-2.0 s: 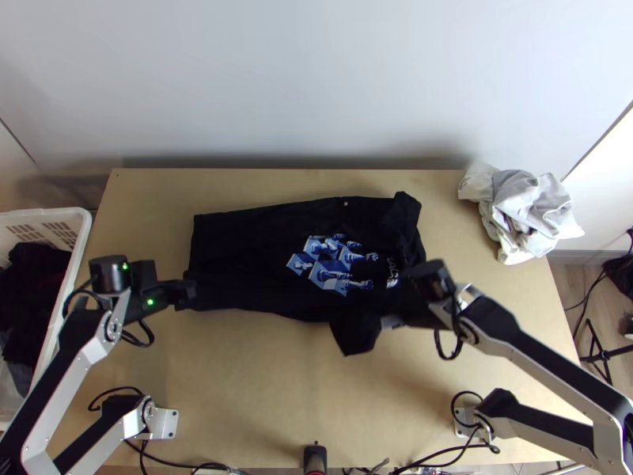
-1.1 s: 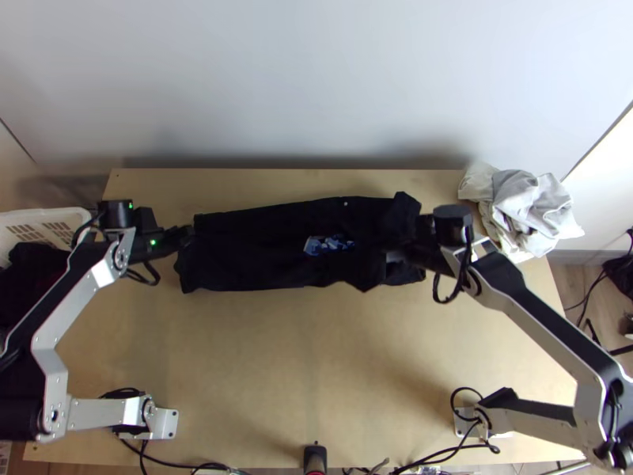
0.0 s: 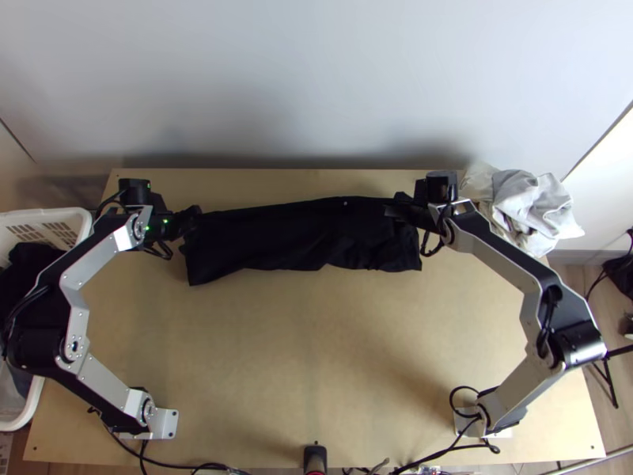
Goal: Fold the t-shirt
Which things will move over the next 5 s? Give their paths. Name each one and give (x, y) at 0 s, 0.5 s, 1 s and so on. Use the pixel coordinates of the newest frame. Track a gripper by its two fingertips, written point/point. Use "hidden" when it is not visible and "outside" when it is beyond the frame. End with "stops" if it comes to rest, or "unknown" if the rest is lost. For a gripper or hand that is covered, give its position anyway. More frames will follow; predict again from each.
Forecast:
black t-shirt: (302, 237) (303, 237) (303, 236) (304, 236) (304, 236) (304, 236) (304, 236) (296, 237) (292, 239) (301, 239) (315, 237)
robot's left gripper: (196, 226)/(196, 226) (199, 224)/(199, 224) (184, 228)/(205, 216) (160, 229)/(182, 213) (176, 247)/(195, 230) (194, 246)/(211, 229) (207, 241)/(212, 237) (193, 251)/(194, 251) (187, 237)/(187, 237) (222, 227)/(223, 226) (259, 226)/(260, 226)
robot's right gripper: (393, 205)/(394, 205) (399, 208)/(399, 208) (389, 204)/(413, 206) (396, 191)/(428, 194) (409, 176)/(444, 180) (417, 164)/(453, 170) (427, 148)/(464, 156) (431, 146)/(468, 155) (432, 156)/(469, 165) (436, 170)/(472, 178) (441, 188)/(476, 196)

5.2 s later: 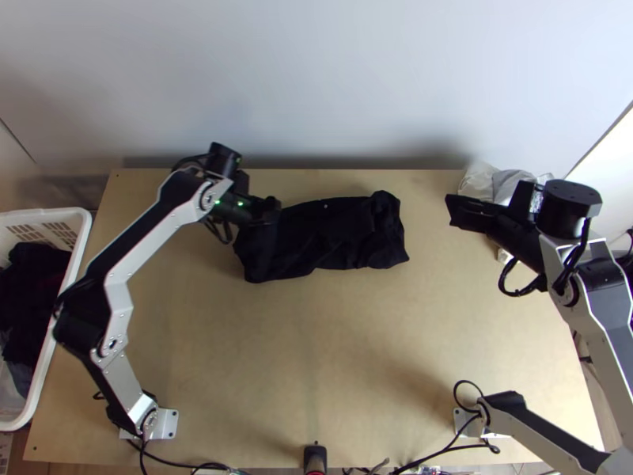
black t-shirt: (320, 237) (331, 235) (341, 233) (349, 232) (357, 232) (361, 232) stops
robot's left gripper: (272, 223)/(273, 223) (307, 214)/(308, 214) (339, 208)/(340, 208) (378, 202)/(379, 202) (400, 218)/(411, 209) (404, 205)/(423, 184) (383, 163)/(404, 141) (281, 160)/(309, 149) (215, 164)/(242, 152) (178, 170)/(205, 154) (160, 172)/(186, 154)
robot's right gripper: (443, 194)/(478, 202) (452, 212)/(485, 222) (450, 227)/(483, 237) (445, 247)/(476, 255) (440, 259)/(469, 268) (433, 262)/(461, 270) (427, 261)/(455, 268) (395, 251)/(422, 259) (365, 265)/(390, 278) (346, 271)/(371, 284) (349, 241)/(369, 258)

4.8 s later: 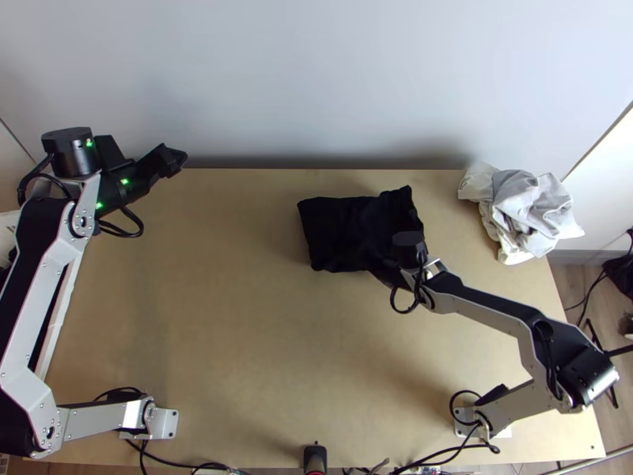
black t-shirt: (362, 232) (360, 222) (358, 214) (367, 201) (393, 174) (451, 135) (508, 130) (565, 126) (564, 147) (548, 176) (538, 194)
robot's left gripper: (163, 173)/(189, 155) (157, 171)/(183, 153) (148, 177)/(175, 159) (141, 196)/(167, 178) (141, 207)/(167, 190) (143, 211)/(168, 193) (147, 217)/(172, 199) (150, 221)/(175, 204) (145, 227)/(170, 210) stops
robot's right gripper: (345, 252)/(367, 267) (353, 228)/(372, 245) (358, 223)/(360, 224) (354, 204)/(355, 204) (385, 163)/(386, 163) (450, 113)/(451, 113) (527, 90)/(528, 90) (582, 106)/(584, 107) (577, 133)/(579, 134) (553, 166)/(554, 167) (520, 198)/(521, 199)

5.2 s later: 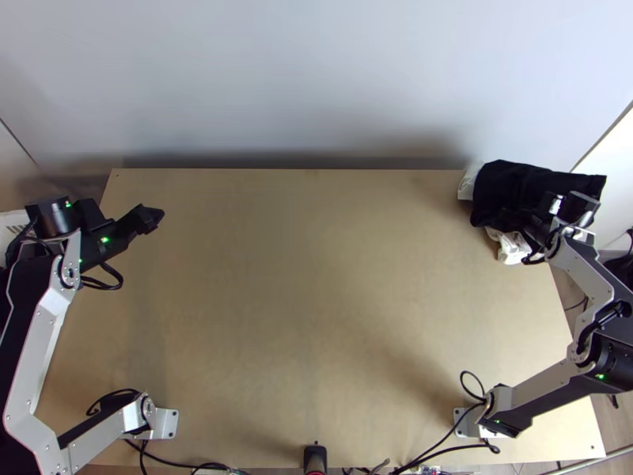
black t-shirt: (536, 199) (545, 199) (548, 201) stops
robot's left gripper: (140, 229)/(165, 213) (137, 231)/(162, 215) (135, 233)/(160, 217) (136, 241)/(160, 225) (135, 250)/(162, 238) (139, 258)/(167, 252) (148, 269)/(176, 268) (153, 277)/(181, 281) (161, 287)/(188, 292) (177, 296)/(205, 305) (168, 296)/(197, 301)
robot's right gripper: (514, 206)/(515, 207) (515, 205)/(538, 213) (513, 199)/(544, 210) (494, 204)/(528, 213) (471, 237)/(505, 243) (467, 255)/(500, 257) (469, 273)/(503, 272) (467, 283)/(501, 279) (453, 291)/(486, 284) (446, 295)/(480, 286) (443, 296)/(476, 289)

